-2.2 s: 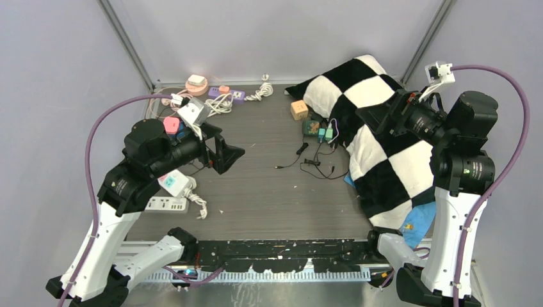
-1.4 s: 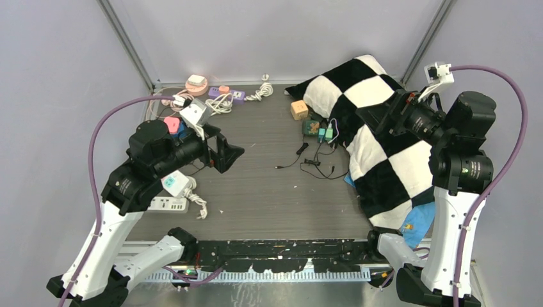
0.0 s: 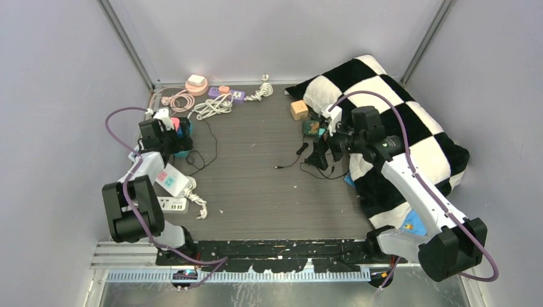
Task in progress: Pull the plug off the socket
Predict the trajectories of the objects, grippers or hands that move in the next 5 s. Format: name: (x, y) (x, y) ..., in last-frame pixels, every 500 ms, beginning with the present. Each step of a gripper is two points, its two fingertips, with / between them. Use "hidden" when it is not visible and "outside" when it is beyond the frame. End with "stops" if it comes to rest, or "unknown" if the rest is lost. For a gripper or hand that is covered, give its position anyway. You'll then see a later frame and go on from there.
pink square plug: (173, 124) (173, 124) hidden hidden (177, 107) (177, 97) (183, 94) (234, 107) (269, 126) (268, 146) (263, 158)
teal power strip with blue cube socket: (180, 137) (180, 137) (180, 137) (181, 131) (182, 124) (183, 113) (192, 112) (240, 128) (271, 148) (269, 166) (266, 177)
bundled white power cord: (213, 106) (213, 106) (213, 106) (214, 106) (216, 106) (218, 110) (223, 115) (251, 125) (269, 136) (276, 142) (276, 142)
thin black cable: (200, 151) (200, 151) (200, 151) (199, 151) (198, 150) (198, 150) (201, 150) (227, 155) (251, 168) (254, 175) (252, 180)
robot's left gripper: (169, 145)/(192, 141) (169, 137)/(190, 136) (171, 143)/(191, 145) (178, 145)/(188, 147) (173, 132)/(184, 133) (172, 123)/(184, 123) (176, 119)/(189, 119) (222, 133)/(233, 136) (254, 149)/(264, 154) (250, 168)/(260, 174) (247, 179)/(257, 185)

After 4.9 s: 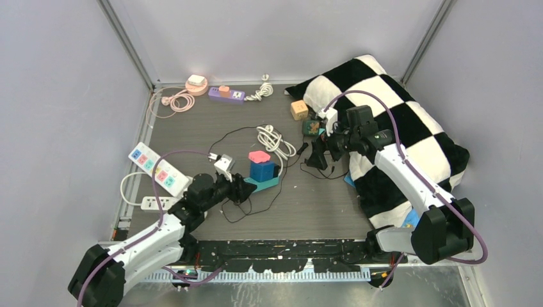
pink square plug: (260, 157) (274, 161) (284, 172) (288, 176) stops
teal power strip with blue cube socket: (263, 176) (275, 180) (286, 187) (288, 191) stops
thin black cable: (251, 180) (255, 179) (263, 180) stops
robot's left gripper: (246, 179)/(255, 184) (260, 182)/(269, 190) (277, 192)/(287, 201) (274, 190)/(293, 208) (257, 165)/(277, 177) (268, 170)/(284, 174) (274, 172)/(285, 173) (278, 173)/(287, 174) stops
robot's right gripper: (307, 164)/(320, 149) (305, 172)/(313, 155) (307, 181)/(311, 162) (307, 180)/(311, 162) (302, 180)/(304, 171) (299, 181)/(299, 181) stops

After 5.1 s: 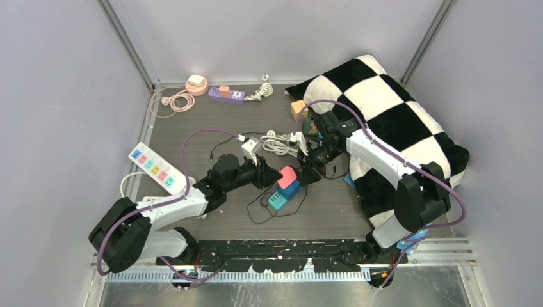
robot's left gripper: (279, 172)/(282, 174) (287, 177)/(289, 180) (283, 176)/(290, 183) (285, 176)/(290, 181) (287, 176)/(290, 179) (286, 176)/(289, 178) (286, 176)/(289, 178) (285, 176)/(288, 178) stops
robot's right gripper: (300, 185)/(301, 183) (305, 176)/(306, 174) (306, 174)/(306, 172) (306, 174)/(306, 172) (302, 179)/(306, 172) (298, 182)/(305, 172) (297, 182)/(305, 174) stops

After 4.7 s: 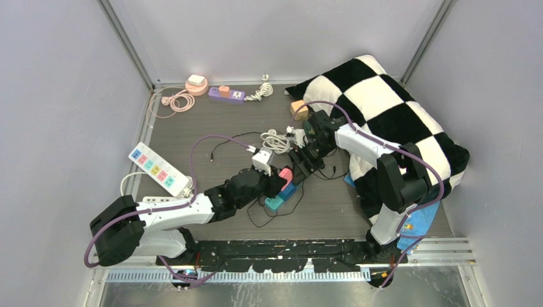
pink square plug: (284, 178) (283, 178) (281, 178) (278, 178) (276, 177) (275, 177) stops
robot's left gripper: (282, 177)/(286, 179) (281, 178)/(284, 178) (279, 178)/(282, 178) (276, 177)/(279, 177) (273, 177)/(276, 176) (273, 176)/(275, 175) (272, 176)/(274, 175) (274, 173)/(275, 172) (272, 174)/(274, 172) stops
robot's right gripper: (294, 184)/(303, 177) (294, 184)/(303, 177) (292, 184)/(302, 177) (288, 183)/(298, 177) (285, 182)/(295, 177) (285, 183)/(295, 177) (284, 183)/(294, 177) (284, 183)/(294, 178) (283, 185)/(293, 179) stops

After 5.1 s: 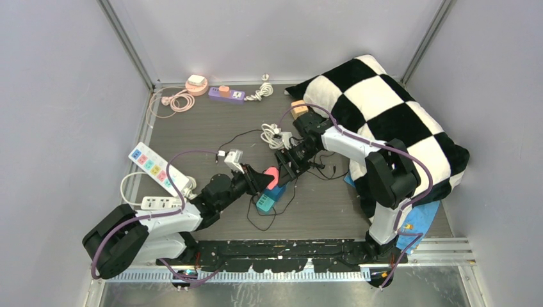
pink square plug: (271, 177) (269, 178) (268, 178) (266, 167) (265, 169) (263, 172) (258, 173) (243, 170) (222, 159) hidden (200, 155)
robot's left gripper: (269, 174)/(272, 175) (267, 175)/(269, 175) (266, 176)/(268, 175) (263, 166)/(265, 165) (262, 166)/(264, 166) (261, 170)/(264, 171) (256, 170)/(259, 171) (241, 168)/(244, 168) (219, 160)/(223, 159) (203, 151)/(207, 149) (195, 154)/(198, 152)
robot's right gripper: (280, 186)/(290, 181) (279, 187)/(288, 181) (278, 187)/(288, 181) (278, 188)/(288, 181) (280, 188)/(290, 178) (284, 187)/(295, 176) (290, 187)/(298, 174) (295, 182)/(302, 167) stops

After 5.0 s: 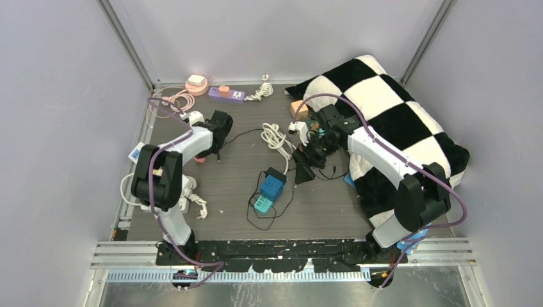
pink square plug: (200, 155) (195, 160) (211, 156) (279, 146) (308, 143) stops
robot's left gripper: (194, 154)/(197, 152) (189, 159)/(192, 158) (204, 155)/(208, 154) (286, 140)/(288, 140) (308, 136)/(311, 136) (307, 137)/(318, 138) (290, 125)/(302, 131) (251, 151)/(271, 161) (247, 162)/(265, 171) (259, 175)/(279, 187) (260, 175)/(280, 188)
robot's right gripper: (296, 182)/(304, 168) (296, 182)/(304, 168) (298, 181)/(305, 166) (311, 161)/(324, 149) (318, 149)/(335, 141) (318, 149)/(335, 140) (316, 156)/(328, 145) (315, 167)/(323, 152) (316, 174)/(322, 156) stops

